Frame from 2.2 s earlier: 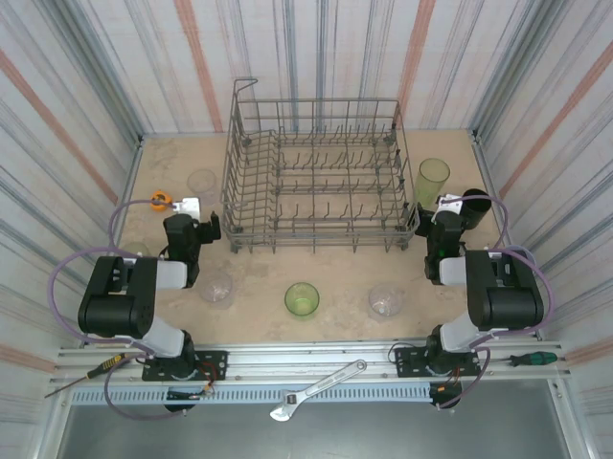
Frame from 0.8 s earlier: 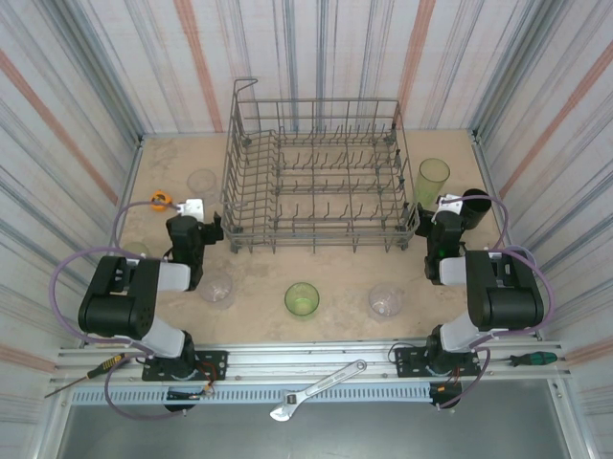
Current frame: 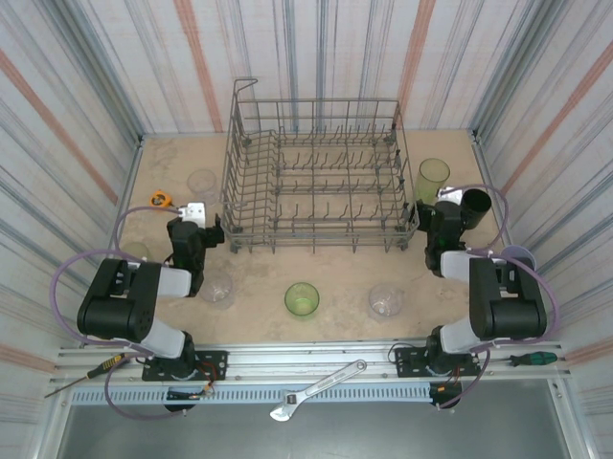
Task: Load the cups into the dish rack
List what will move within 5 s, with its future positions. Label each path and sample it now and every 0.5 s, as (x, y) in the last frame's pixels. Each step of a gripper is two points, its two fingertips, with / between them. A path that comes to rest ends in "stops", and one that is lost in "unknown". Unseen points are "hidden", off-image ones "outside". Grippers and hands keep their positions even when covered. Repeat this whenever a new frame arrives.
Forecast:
robot's left gripper: (183, 217)/(216, 216) (182, 217)/(215, 216) (173, 208)/(207, 205) (148, 190)/(184, 180) (134, 197)/(170, 180) (119, 234)/(154, 212) (121, 253)/(151, 228) (130, 255)/(158, 231) (135, 252)/(156, 232) (140, 249)/(157, 234) (143, 247)/(144, 246)
robot's right gripper: (420, 201)/(452, 208) (427, 191)/(461, 199) (428, 188)/(462, 196) (430, 172)/(466, 182) (422, 179)/(454, 191) (411, 184)/(442, 195) (406, 198)/(437, 208) (393, 204)/(423, 213) (388, 203)/(417, 212) (388, 198)/(416, 208) (397, 202)/(425, 213)

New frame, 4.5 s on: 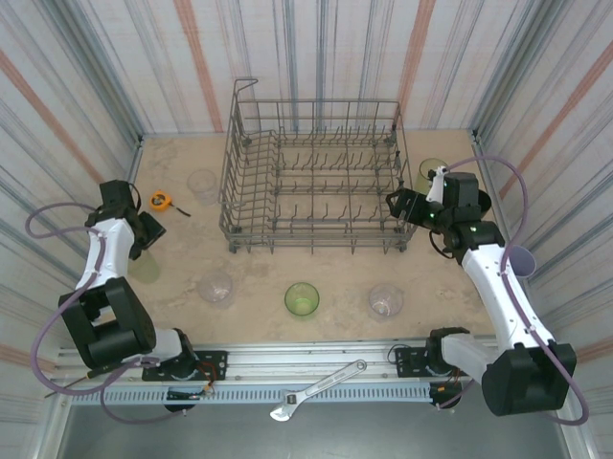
pale frosted green cup: (140, 262) (137, 260) (135, 254) (141, 229) (156, 205) (174, 175) (192, 145) (223, 136) (259, 136) (265, 144) (268, 145)
robot's left gripper: (141, 249)/(157, 233) (143, 247)/(144, 246) (145, 243)/(145, 243) (152, 221)/(152, 221) (163, 200)/(164, 199) (167, 164)/(167, 164) (178, 138)/(179, 137) (230, 129)/(230, 129) (249, 133)/(249, 133) (254, 142)/(254, 142) (257, 142)/(257, 142)
robot's right gripper: (388, 198)/(416, 208) (397, 202)/(425, 213) (400, 203)/(428, 215) (397, 195)/(424, 208) (374, 181)/(403, 190) (359, 178)/(387, 186) (346, 174)/(371, 181) (340, 167)/(360, 175) (333, 158)/(348, 170) (309, 157)/(320, 171) (288, 141)/(294, 157)

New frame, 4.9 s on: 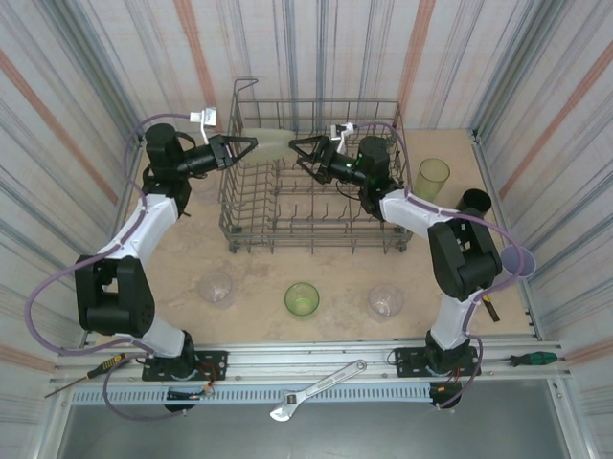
pale frosted green cup: (268, 144) (269, 145) (270, 146) (271, 147) (283, 143) (295, 139) (307, 135) (310, 139) (310, 143) (306, 148) (303, 152)
robot's left gripper: (256, 143)/(256, 142) (261, 144)/(261, 144) (261, 143)/(261, 142) (264, 150)/(267, 146) (244, 149)/(252, 140) (196, 144)/(213, 132) (193, 151)/(211, 138) stops
robot's right gripper: (291, 144)/(298, 160) (285, 138)/(289, 155) (287, 132)/(287, 144) (286, 138)/(287, 149) (303, 133)/(306, 144) (310, 131)/(322, 140) (313, 123)/(331, 127) (312, 129)/(332, 129) (308, 131)/(327, 130) (304, 131)/(323, 129) (300, 139)/(319, 137)

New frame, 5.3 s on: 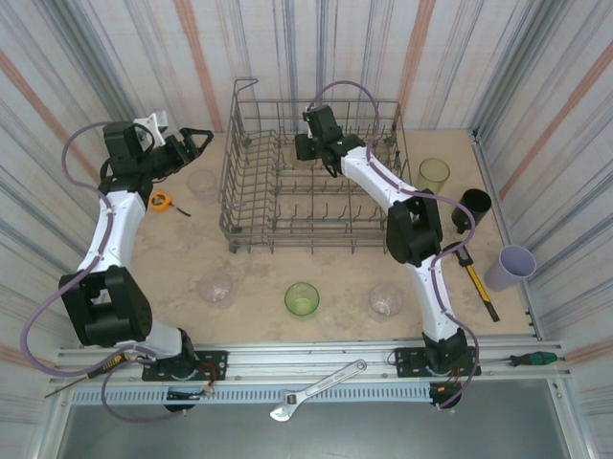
robot's left gripper: (194, 148)/(211, 135) (194, 148)/(211, 135) (194, 148)/(211, 135) (193, 150)/(210, 135) (192, 151)/(221, 143) (216, 183)/(248, 177) (249, 218)/(284, 221) (260, 249)/(295, 256) (269, 265)/(300, 273) (279, 278)/(295, 283) (280, 284)/(295, 289)
robot's right gripper: (298, 145)/(317, 142) (293, 147)/(319, 143) (292, 144)/(320, 139) (299, 140)/(332, 135) (330, 160)/(364, 158) (345, 177)/(378, 178) (346, 179)/(380, 180) (347, 182)/(379, 183) (350, 182)/(383, 184) stops

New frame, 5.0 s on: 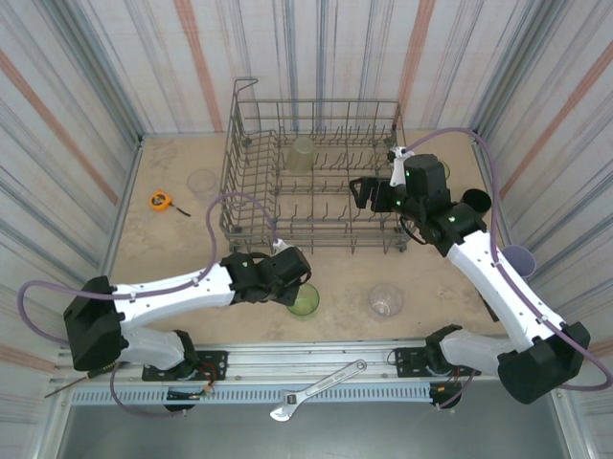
transparent green cup: (302, 300) (302, 300) (305, 297) (311, 286) (321, 273) (339, 254) (346, 234) (339, 208) (326, 181) (316, 166) (315, 157)
robot's left gripper: (280, 284)/(295, 288) (286, 290)/(294, 292) (293, 289)/(295, 290) (294, 281)/(295, 282) (304, 267)/(306, 267) (326, 247)/(327, 247) (333, 223)/(335, 223) (326, 207)/(328, 208) (317, 181)/(318, 182) (301, 171)/(303, 171) (305, 162)/(305, 161)
robot's right gripper: (352, 184)/(384, 185) (356, 177)/(389, 177) (360, 175)/(392, 176) (358, 178)/(390, 178) (354, 182)/(385, 183) (353, 186)/(383, 187) (367, 185)/(397, 190) (377, 179)/(404, 189) (375, 174)/(400, 184) (369, 166)/(389, 177) (350, 161)/(364, 172)

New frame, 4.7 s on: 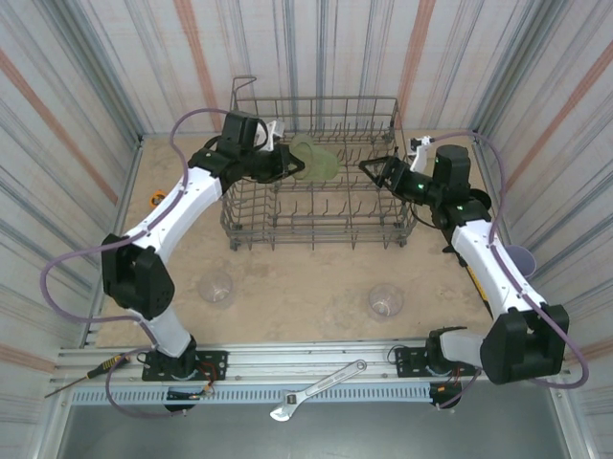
transparent green cup: (313, 163) (315, 153) (318, 143) (320, 138) (322, 139) (324, 139) (327, 140) (338, 146) (348, 143) (345, 146) (340, 148)
robot's left gripper: (302, 167)/(303, 167) (306, 154)/(307, 153) (310, 150)/(310, 149) (313, 147)/(313, 146) (316, 151)/(317, 150) (320, 150)/(320, 148) (296, 134)/(301, 120) (222, 131)/(237, 111) (169, 160)/(191, 139) (166, 174)/(191, 156) (170, 177)/(194, 160)
robot's right gripper: (361, 165)/(378, 176) (347, 154)/(358, 167) (337, 145)/(344, 159) (336, 135)/(336, 153) (332, 129)/(330, 146) (332, 130)/(330, 143) (337, 129)/(337, 142) (344, 137)/(355, 148) (352, 130)/(373, 136) (342, 136)/(365, 138) (332, 139)/(356, 138)

